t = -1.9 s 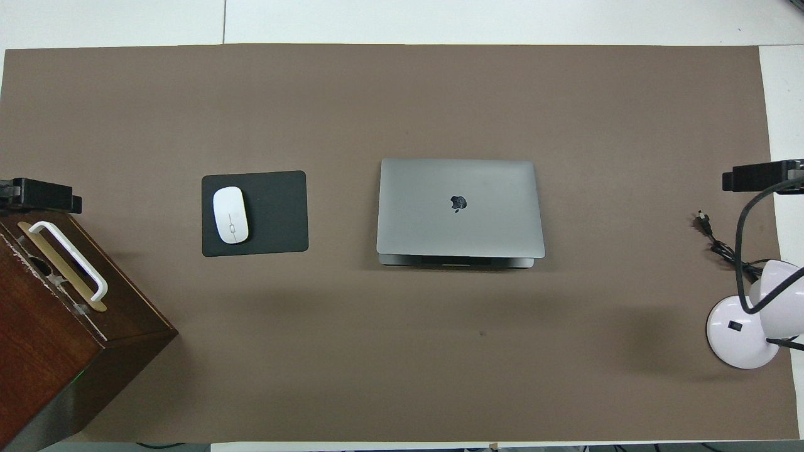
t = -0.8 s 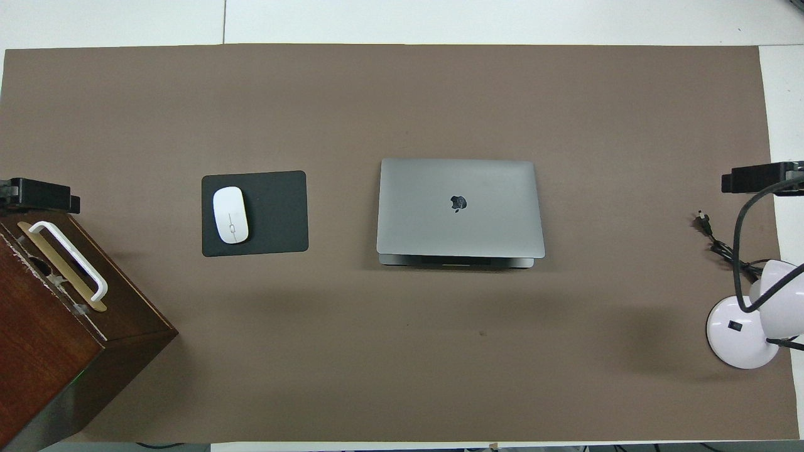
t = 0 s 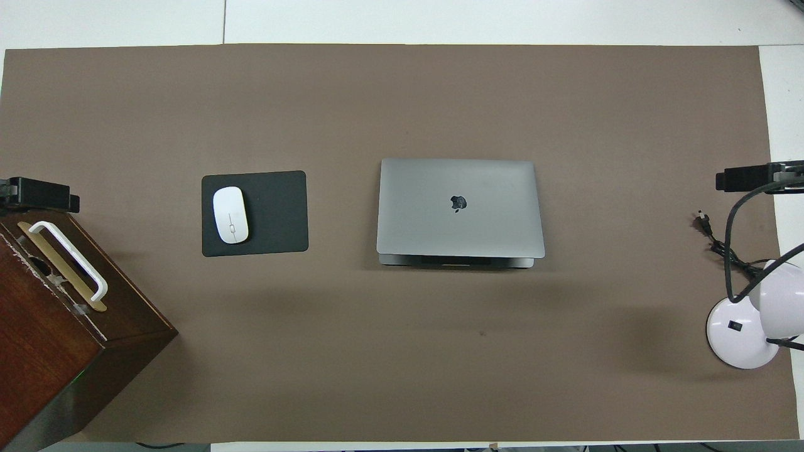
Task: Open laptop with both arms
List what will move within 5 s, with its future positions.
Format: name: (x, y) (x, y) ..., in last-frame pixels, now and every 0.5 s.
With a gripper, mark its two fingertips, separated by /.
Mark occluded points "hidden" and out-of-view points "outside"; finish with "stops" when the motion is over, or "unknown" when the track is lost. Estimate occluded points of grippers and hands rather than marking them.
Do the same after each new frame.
robot's left gripper: (71, 204)/(1, 208) (58, 203)/(31, 205) (45, 187)/(44, 187) (108, 181)/(108, 181) (171, 201)/(171, 201) (234, 223)/(234, 223) (287, 227)/(287, 227) (325, 236)/(325, 236) (360, 256)/(359, 256) (382, 257)/(382, 257) (388, 249)/(388, 248)
robot's right gripper: (791, 178)/(723, 180) (775, 168)/(717, 176) (729, 174)/(681, 178) (666, 179)/(629, 173) (580, 193)/(553, 169) (510, 226)/(491, 191) (484, 265)/(468, 226) (476, 293)/(458, 255) (479, 297)/(460, 261) (487, 293)/(467, 258) (494, 286)/(474, 252)

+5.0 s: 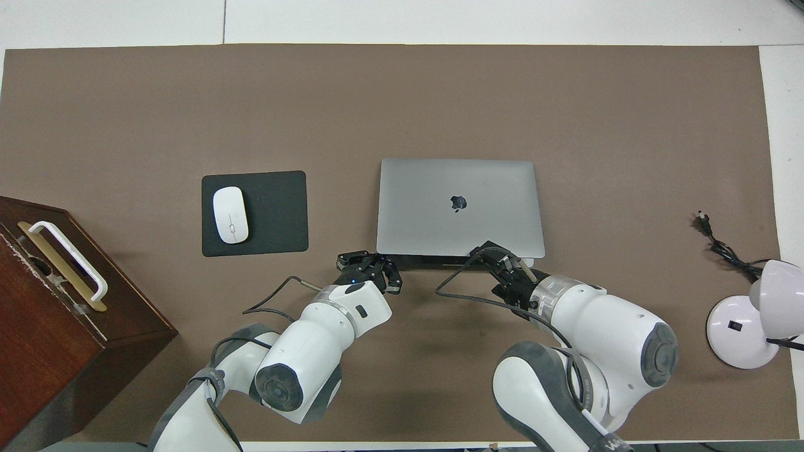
silver laptop: (460, 212) (460, 212) (460, 212) (460, 212) (460, 212) (461, 212) (461, 212) (460, 212) (459, 212) (460, 202) (461, 194)
robot's right gripper: (494, 286)/(474, 252) (494, 284)/(474, 250) (494, 280)/(474, 246) (491, 271)/(470, 237) (491, 251)/(470, 218) (502, 235)/(480, 203) (501, 206)/(478, 174) (507, 180)/(484, 148) (510, 167)/(486, 134) (509, 148)/(487, 114) (518, 131)/(497, 96)

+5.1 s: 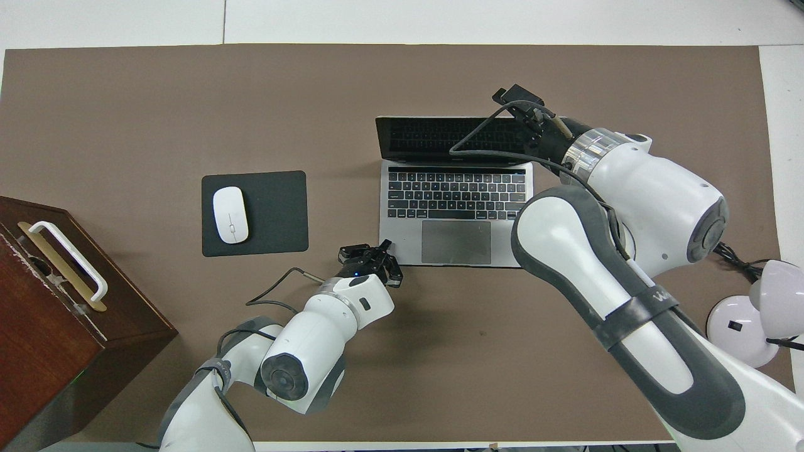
robot's left gripper: (389, 242)/(389, 242) (389, 242)/(389, 242) (389, 242)/(389, 242) (388, 241)/(388, 241) (386, 238)/(385, 237) (384, 227)/(384, 227) (378, 216)/(378, 215) (367, 192)/(367, 192) (352, 184)/(351, 184) (315, 166)/(314, 166) (233, 165)/(233, 165)
robot's right gripper: (519, 130)/(497, 95) (516, 125)/(494, 90) (508, 117)/(487, 80) (415, 117)/(397, 71) (459, 44)/outside (546, 6)/outside (639, 23)/(593, 37) (692, 35)/(637, 67) (725, 74)/(664, 86) (748, 110)/(683, 102) (747, 133)/(681, 125)

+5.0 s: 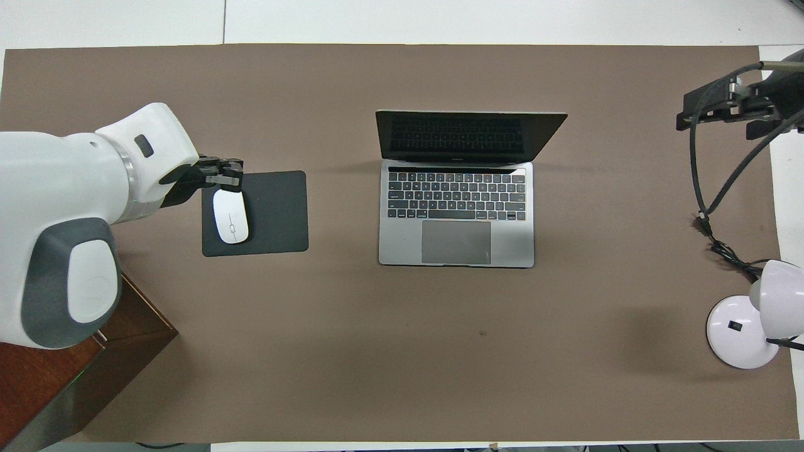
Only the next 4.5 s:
robot's left gripper: (239, 164)/(238, 164) (175, 176)/(174, 176) (116, 188)/(116, 188) (98, 202)/(58, 188) (72, 215)/(8, 194) (75, 238)/(11, 231) (70, 252)/(3, 254) (38, 238)/outside (43, 230)/outside (47, 231)/outside
robot's right gripper: (748, 130)/(682, 122) (724, 179)/(661, 172) (728, 219)/(665, 212) (741, 201)/(675, 194) (777, 205)/(705, 198) outside/(733, 197) stops

